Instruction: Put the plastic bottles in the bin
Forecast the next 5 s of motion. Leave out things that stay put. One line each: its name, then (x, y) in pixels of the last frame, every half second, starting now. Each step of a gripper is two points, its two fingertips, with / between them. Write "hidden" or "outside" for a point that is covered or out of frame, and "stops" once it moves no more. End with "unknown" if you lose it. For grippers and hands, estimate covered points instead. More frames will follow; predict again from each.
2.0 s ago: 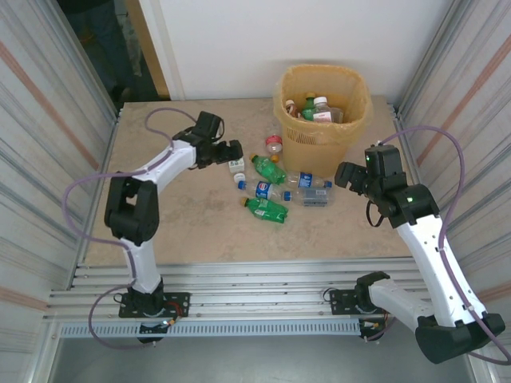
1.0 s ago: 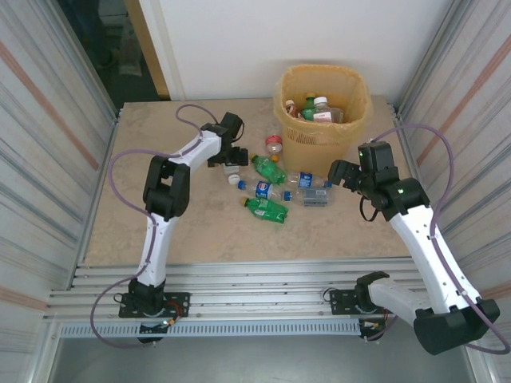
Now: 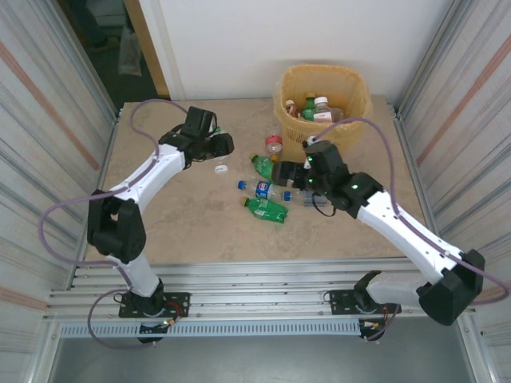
clear white-capped bottle with green and white label: (219, 148) (217, 145) (217, 144) (217, 144) (233, 142) (272, 117) (311, 93) (329, 82) (315, 94) (305, 102) (305, 103)
robot's left gripper: (212, 149)/(228, 145) (215, 148)/(229, 142) (216, 150)/(229, 143) (216, 148)/(229, 141) (201, 141)/(220, 130) (173, 140)/(196, 135) (167, 151)/(192, 145) (165, 152)/(190, 145) (165, 152)/(191, 145) (168, 153)/(193, 145) (182, 158)/(206, 149)
robot's right gripper: (277, 170)/(305, 173) (233, 168)/(255, 167) (218, 167)/(231, 166) (216, 171)/(225, 169) (230, 168)/(240, 166) (283, 127)/(294, 126) (327, 105)/(337, 107) (318, 102)/(328, 105) (312, 111)/(323, 112) (313, 109)/(332, 111) (321, 99)/(345, 101)

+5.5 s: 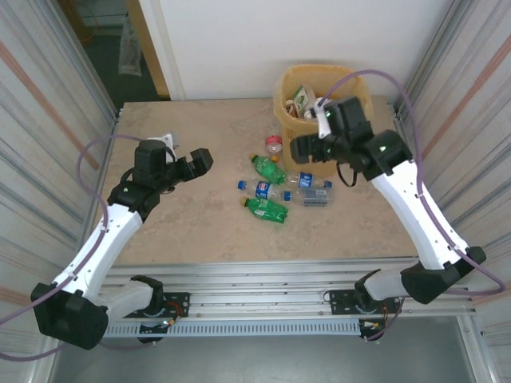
green soda bottle with white logo: (266, 210) (266, 210) (266, 210) (266, 210) (263, 212) (257, 213) (252, 213) (252, 195) (262, 149) (290, 112) (324, 78)
robot's left gripper: (185, 164)/(208, 156) (181, 172)/(204, 162) (176, 174)/(199, 162) (175, 175)/(198, 163) (176, 174)/(198, 163) (176, 175)/(199, 163) (175, 175)/(198, 163) (167, 173)/(188, 160) (157, 172)/(179, 159) (158, 172)/(181, 159) (162, 173)/(183, 160)
robot's right gripper: (298, 146)/(327, 139) (261, 202)/(286, 187) (255, 218)/(276, 203) (257, 217)/(277, 203) (256, 221)/(275, 207) (253, 230)/(270, 216) (251, 229)/(262, 219) (246, 215)/(258, 205) (253, 174)/(269, 164) (311, 111)/(330, 108) (318, 94)/(336, 93)

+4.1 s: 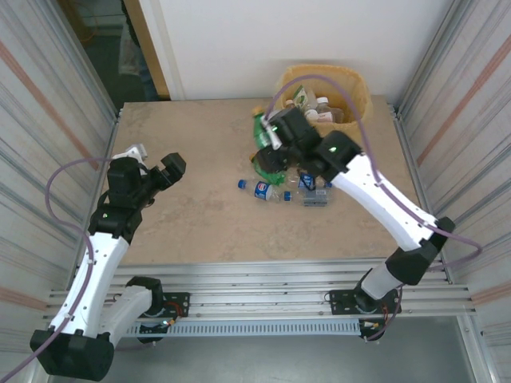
green soda bottle with white logo: (263, 140) (297, 106) (322, 81) (321, 95) (321, 104) stops
robot's left gripper: (157, 172)/(179, 159) (159, 173)/(181, 159) (162, 173)/(184, 160) (162, 173)/(184, 160) (162, 173)/(184, 160) (162, 173)/(184, 160) (164, 174)/(186, 161) (168, 175)/(189, 162) stops
robot's right gripper: (264, 157)/(281, 148) (318, 104)/(337, 102) (316, 97)/(334, 95) (313, 107)/(334, 105) (313, 104)/(337, 102) (319, 105)/(349, 103) (327, 166)/(359, 175) (323, 195)/(348, 211) (308, 198)/(332, 213) (301, 191)/(324, 207) (303, 187)/(325, 204)

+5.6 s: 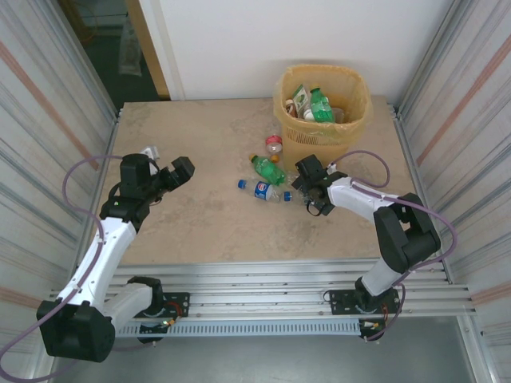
clear blue-capped bottle with gray label: (309, 196) (323, 201) (324, 204) (341, 183) (357, 136) (354, 90) (347, 86) (346, 100) (347, 106) hidden hidden
robot's right gripper: (303, 185)/(323, 202) (311, 196)/(331, 213) (319, 199)/(333, 209) (334, 187)/(346, 194) (361, 126)/(377, 130) (348, 82)/(365, 82) (337, 82)/(352, 80) (337, 91)/(361, 88) (326, 94)/(346, 90) (319, 102)/(328, 100) (319, 103)/(330, 101)

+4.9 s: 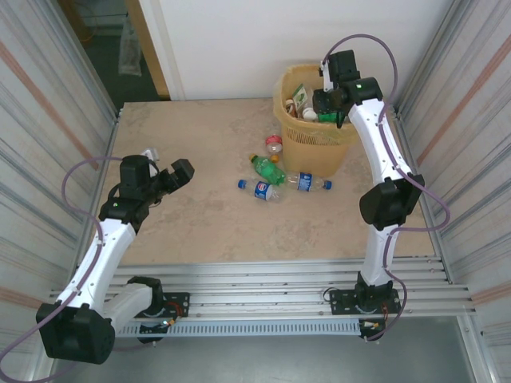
clear Pepsi bottle with blue label: (260, 190) (260, 190) (260, 190) (260, 190) (260, 190) (260, 190) (255, 197) (250, 201) (246, 170) (265, 118) (312, 82)
robot's left gripper: (167, 179)/(189, 167) (167, 179)/(189, 167) (164, 179)/(186, 166) (161, 182)/(183, 168) stops
robot's right gripper: (320, 103)/(330, 102) (307, 95)/(325, 92) (267, 138)/(292, 125) (249, 183)/(270, 166) (247, 196)/(265, 179) (249, 197)/(264, 182) (249, 206)/(263, 193) (248, 208)/(257, 200) (238, 180)/(248, 172) (258, 126)/(272, 121) (303, 86)/(316, 88)

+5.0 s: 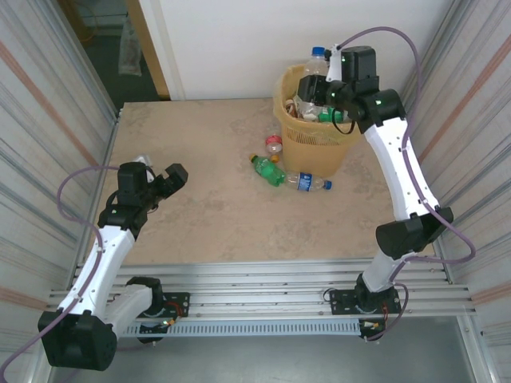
clear Pepsi bottle with blue label: (312, 82) (310, 82) (300, 89) (296, 99) stops
robot's left gripper: (160, 186)/(182, 171) (160, 186)/(181, 171) (160, 186)/(181, 171) (160, 187)/(181, 171) (161, 186)/(182, 170) (176, 180)/(197, 166) (217, 145)/(238, 137) (251, 140)/(267, 134) (263, 140)/(276, 134) (262, 144)/(277, 140) (257, 143)/(273, 141)
robot's right gripper: (302, 86)/(315, 88) (301, 83)/(312, 87) (290, 92)/(301, 96) (289, 93)/(306, 100) (295, 94)/(310, 98) (303, 97)/(322, 99) (323, 121)/(352, 124) (338, 143)/(371, 149) (339, 150)/(372, 157) (339, 153)/(372, 160) (339, 155)/(371, 162)

